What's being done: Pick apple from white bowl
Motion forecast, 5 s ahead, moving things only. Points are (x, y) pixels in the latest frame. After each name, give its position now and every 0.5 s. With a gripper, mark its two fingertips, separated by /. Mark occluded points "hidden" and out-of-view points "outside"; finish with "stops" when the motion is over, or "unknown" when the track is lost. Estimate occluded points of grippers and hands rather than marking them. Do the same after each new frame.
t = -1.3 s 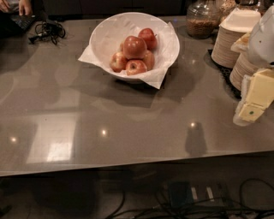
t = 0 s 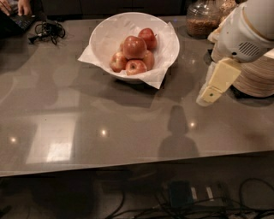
robot gripper: (203, 104)/(200, 98) (181, 89)/(179, 83) (163, 78)/(163, 71) (149, 72)/(150, 61) (137, 71)/(140, 56) (134, 67)/(136, 52) (130, 64)/(133, 48) (126, 62)/(130, 45) (123, 64)/(128, 46) (124, 63)/(128, 47) (125, 61)/(128, 47)

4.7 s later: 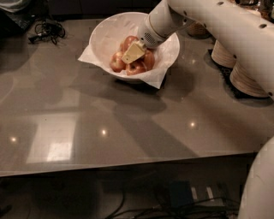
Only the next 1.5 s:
red apple: (134, 47) (134, 48) (133, 45) (132, 42)

